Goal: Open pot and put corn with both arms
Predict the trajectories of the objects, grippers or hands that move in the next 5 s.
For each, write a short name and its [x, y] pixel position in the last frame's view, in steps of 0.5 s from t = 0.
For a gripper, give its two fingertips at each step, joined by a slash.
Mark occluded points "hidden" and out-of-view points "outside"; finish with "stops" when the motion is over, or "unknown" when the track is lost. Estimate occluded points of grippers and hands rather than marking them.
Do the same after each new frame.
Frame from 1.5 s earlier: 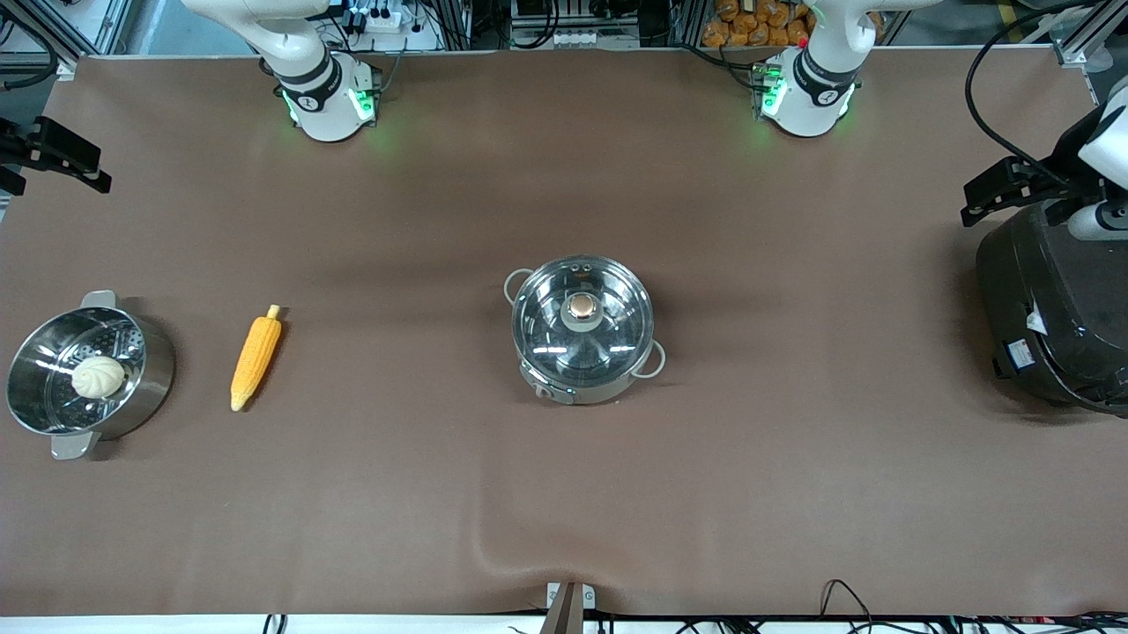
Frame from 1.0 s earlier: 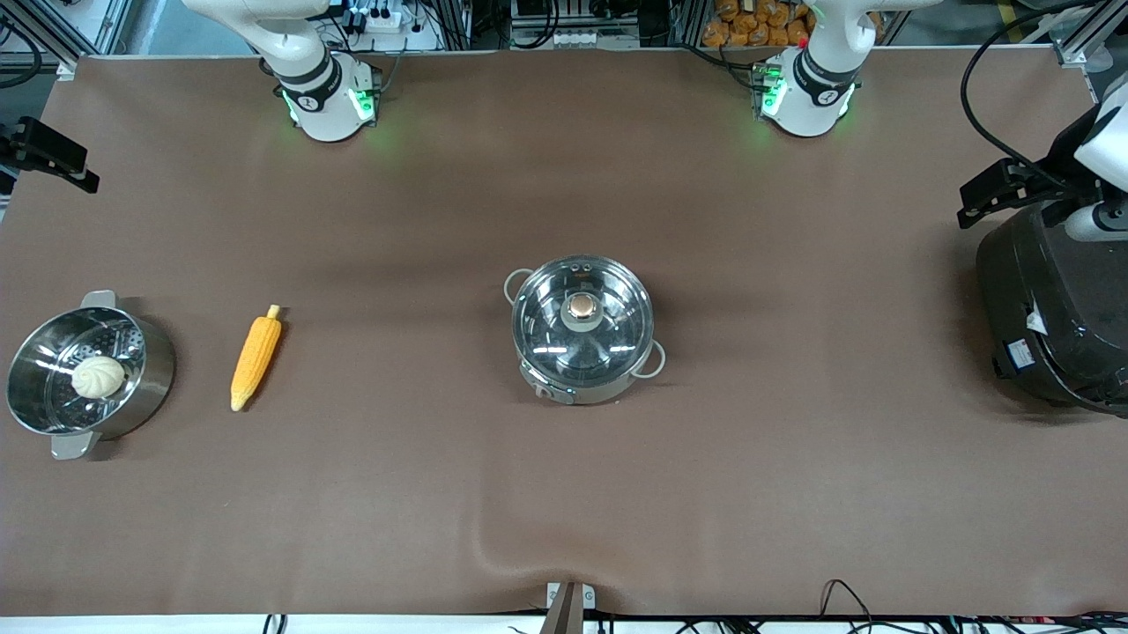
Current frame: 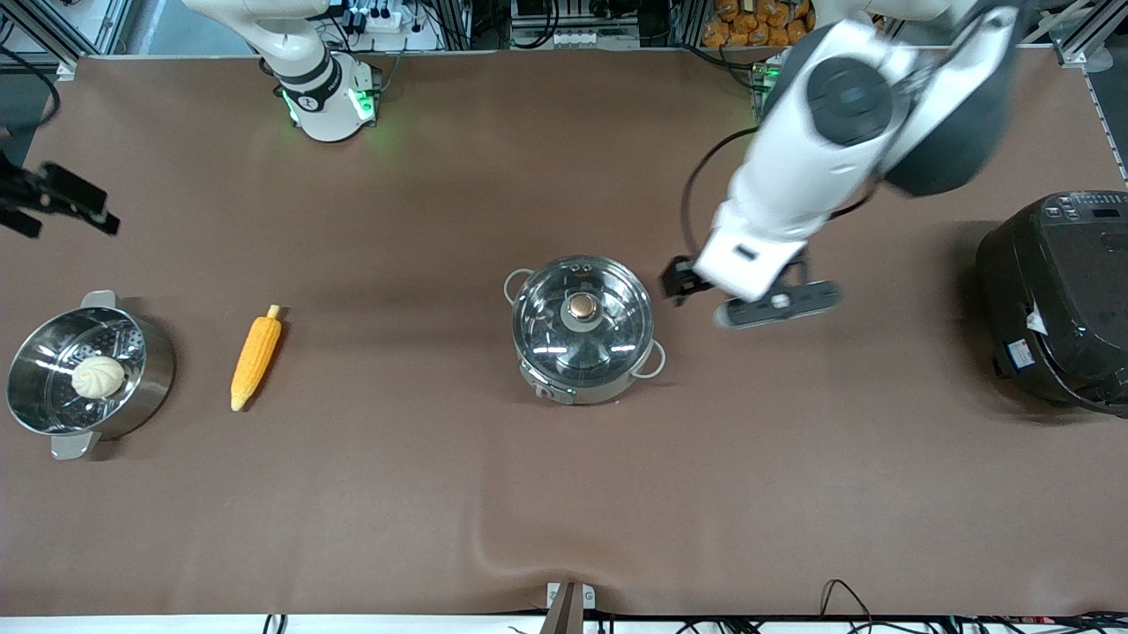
yellow corn cob: [256, 358] [256, 358] [256, 358] [256, 358] [256, 358] [248, 358] [236, 358] [253, 358] [281, 358] [292, 357] [319, 347]
robot's left gripper: [679, 300]/[743, 288] [600, 325]/[654, 307] [568, 321]/[620, 303] [566, 323]/[617, 306] [563, 320]/[611, 305] [568, 320]/[607, 307] [568, 318]/[604, 307] [568, 318]/[602, 306] [569, 317]/[596, 308] [568, 316]/[594, 307] [582, 303]/[612, 294]
robot's right gripper: [44, 232]/[116, 229] [125, 301]/[180, 307] [194, 335]/[238, 349] [238, 328]/[278, 340] [240, 337]/[280, 350] [250, 347]/[281, 357] [253, 353]/[264, 357] [261, 356]/[268, 358] [298, 348]/[305, 349] [311, 347]/[316, 347] [329, 340]/[336, 341]

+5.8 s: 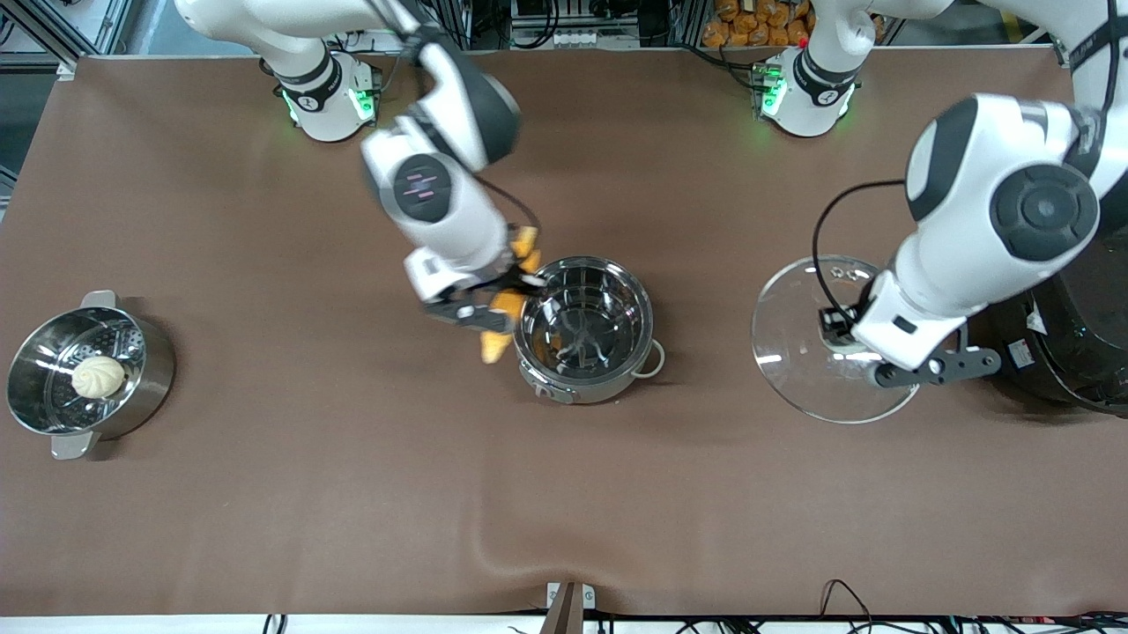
yellow corn cob: [508, 296] [544, 319] [574, 332] [587, 333] stops
glass pot lid with knob: [837, 340] [840, 356] [835, 363] [824, 360] stops
robot's left gripper: [833, 336]/[867, 331] [844, 364]/[874, 361] [830, 355]/[857, 352] [824, 357]/[849, 354] [826, 367]/[871, 361] [898, 324]/[964, 316] [955, 288]/[1026, 275] [999, 253]/[1072, 235] [1017, 239]/[1095, 226] [1005, 226]/[1086, 221] [990, 223]/[1071, 221]
robot's right gripper: [518, 292]/[525, 294] [562, 312]/[576, 316] [562, 313]/[601, 324] [488, 302]/[540, 319] [323, 329]/[380, 341] [235, 285]/[298, 286] [131, 248]/[205, 243] [70, 207]/[145, 206] [29, 200]/[99, 200] [26, 215]/[98, 215] [21, 225]/[96, 226]

